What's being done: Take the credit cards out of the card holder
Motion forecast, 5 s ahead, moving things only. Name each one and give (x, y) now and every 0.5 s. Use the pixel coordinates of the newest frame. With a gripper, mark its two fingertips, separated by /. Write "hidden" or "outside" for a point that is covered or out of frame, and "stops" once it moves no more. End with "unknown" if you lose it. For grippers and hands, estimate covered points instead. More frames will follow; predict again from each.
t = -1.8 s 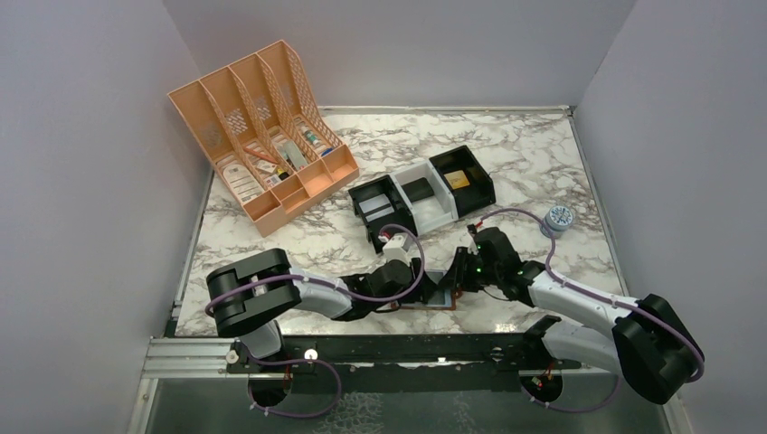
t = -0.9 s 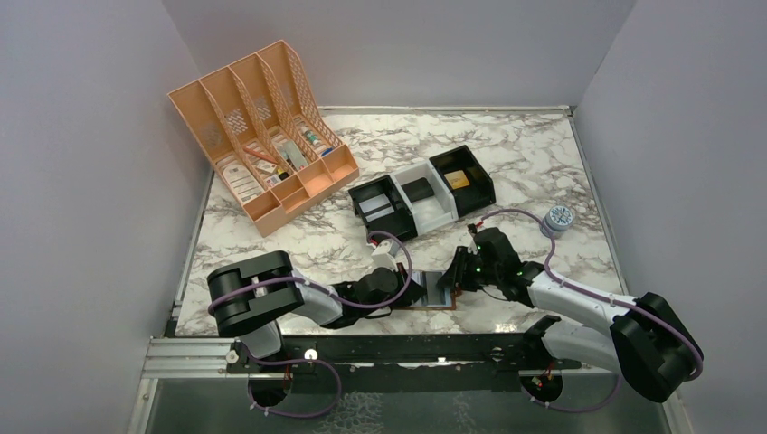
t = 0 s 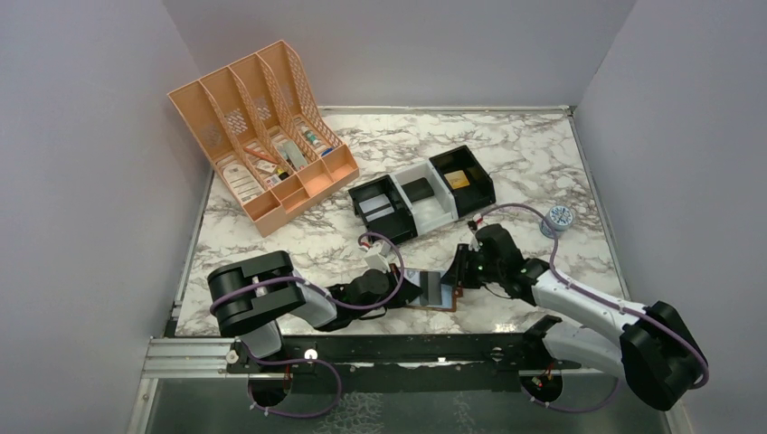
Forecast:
black credit card: (430, 288) (429, 289) (425, 287) (422, 286) (420, 284) (412, 276) (402, 261) (406, 260) (411, 259) (413, 257) (413, 250)
robot's left gripper: (421, 289)/(421, 289) (422, 289)/(422, 289) (423, 289)/(431, 288) (427, 289)/(427, 289) (418, 286)/(419, 286) (412, 280)/(412, 280) (389, 260)/(389, 260) (399, 263)/(399, 263) (406, 262)/(406, 262) stops
robot's right gripper: (441, 280)/(446, 280) (436, 285)/(442, 286) (435, 284)/(440, 285) (437, 282)/(442, 283) (436, 276)/(443, 276) (426, 271)/(439, 270) (434, 264)/(443, 264) (428, 266)/(430, 261) (424, 264)/(424, 261) (419, 258)/(418, 257) (417, 257)/(416, 257)

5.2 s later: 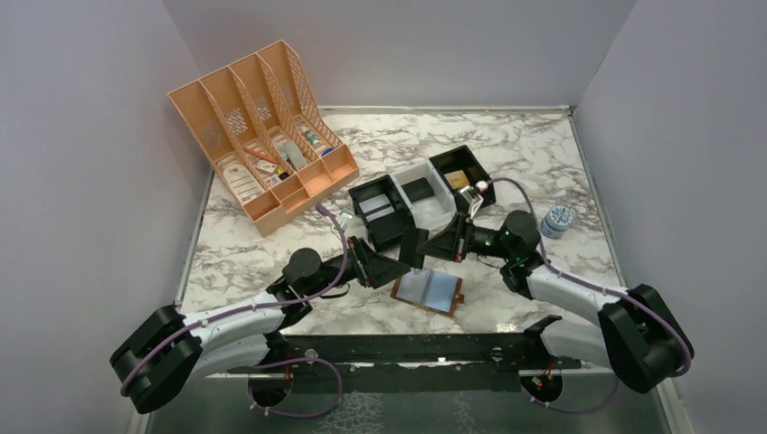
black credit card: (413, 247) (418, 225) (422, 202) (414, 203) (417, 191) hidden hidden hidden hidden hidden (415, 193)
robot's left gripper: (399, 261)/(409, 265) (357, 244)/(386, 240) (350, 236)/(382, 229) (338, 234)/(367, 229) (335, 228)/(365, 224) (335, 227)/(367, 223) (331, 230)/(363, 225) (328, 231)/(360, 226) (328, 231)/(360, 226) (334, 234)/(365, 230) (365, 245)/(391, 246)
robot's right gripper: (416, 247)/(416, 247) (432, 199)/(433, 199) (425, 197)/(426, 197) (413, 207)/(414, 206) (420, 195)/(421, 195) (415, 185)/(415, 184) (415, 182)/(416, 181) (418, 186)/(418, 185) (414, 199)/(418, 191) (410, 191)/(417, 182) (414, 236)/(423, 234)

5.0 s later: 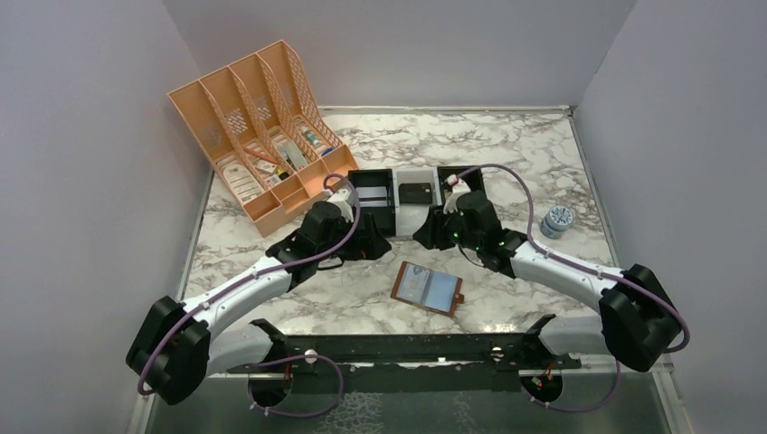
robot's left gripper: (364, 245)/(390, 246) (384, 258)/(408, 263) (396, 266)/(415, 270) (404, 272)/(416, 276) (398, 273)/(407, 276) stops
robot's right gripper: (414, 235)/(423, 233) (422, 268)/(428, 270) (422, 281)/(427, 283) (421, 282)/(424, 283) (415, 275)/(417, 275) (415, 276)/(416, 276) (418, 273)/(419, 273) (422, 272)/(423, 272) (417, 276)/(423, 278) (425, 276)/(426, 276) (430, 274)/(430, 275)

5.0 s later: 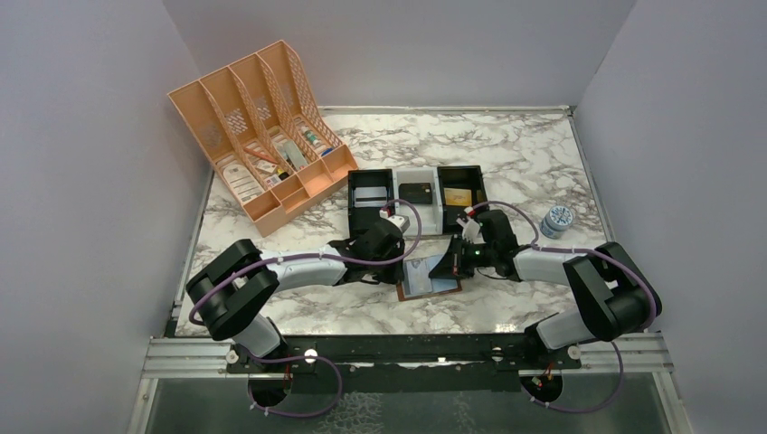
robot's left gripper: (398, 275)/(402, 277) (400, 262)/(415, 266) (411, 275)/(416, 277) stops

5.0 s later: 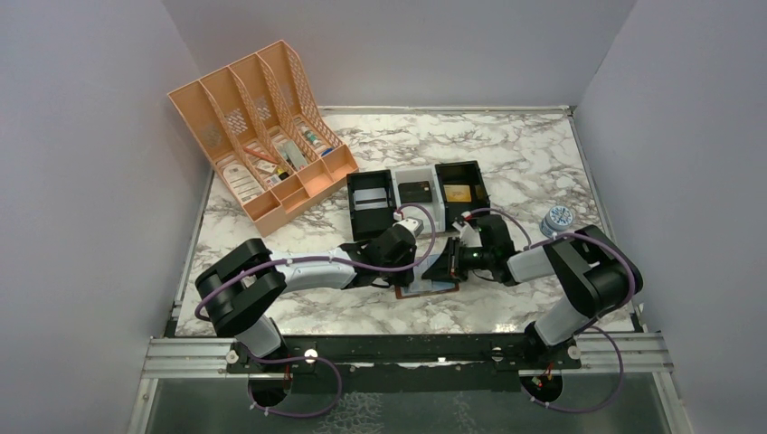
silver credit card: (421, 275) (427, 272) (437, 263) (441, 237) (427, 221) (386, 219) (366, 201) hidden hidden hidden hidden
robot's left gripper: (411, 278)/(413, 278) (412, 278)/(414, 279) (411, 279)/(413, 279) (401, 271)/(417, 277) (333, 236)/(366, 236) (302, 239)/(337, 233) (276, 236)/(313, 226) (269, 235)/(306, 224) stops
robot's right gripper: (422, 276)/(424, 277) (430, 272)/(431, 272) (440, 264)/(441, 264) (445, 241)/(446, 241) (437, 225)/(438, 224) (394, 222)/(395, 221) (374, 198)/(375, 197) (372, 194)/(372, 193) (370, 195)/(371, 193) (371, 202)/(372, 195) (373, 206)/(375, 196)

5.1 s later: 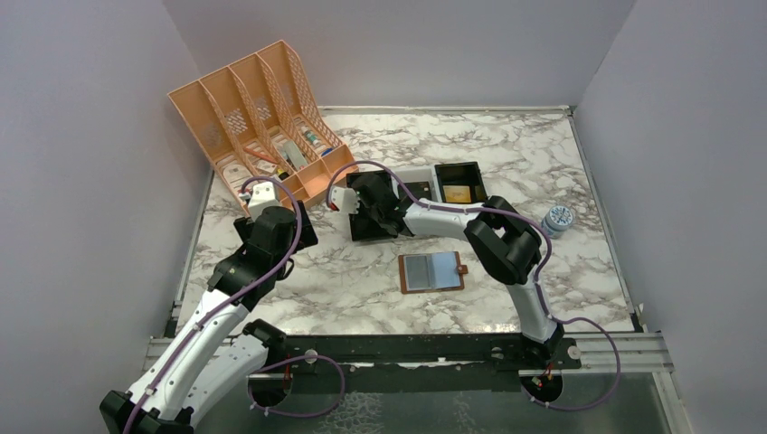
robot's left gripper: (269, 235)/(306, 224) (271, 235)/(308, 225) (272, 236)/(309, 226) (272, 236)/(309, 227) (272, 236)/(309, 227) (274, 237)/(311, 228) (284, 237)/(320, 230) (338, 247)/(366, 246) (382, 268)/(406, 269) (399, 268)/(415, 267) (400, 273)/(401, 273)
robot's right gripper: (373, 206)/(375, 196) (381, 186)/(396, 170) (411, 241)/(429, 236) (407, 257)/(420, 255) (409, 266)/(425, 263) (411, 264)/(422, 262) (412, 263)/(414, 262) (408, 261)/(409, 261) (407, 261)/(407, 261) (407, 263)/(408, 263) (410, 260)/(418, 261)

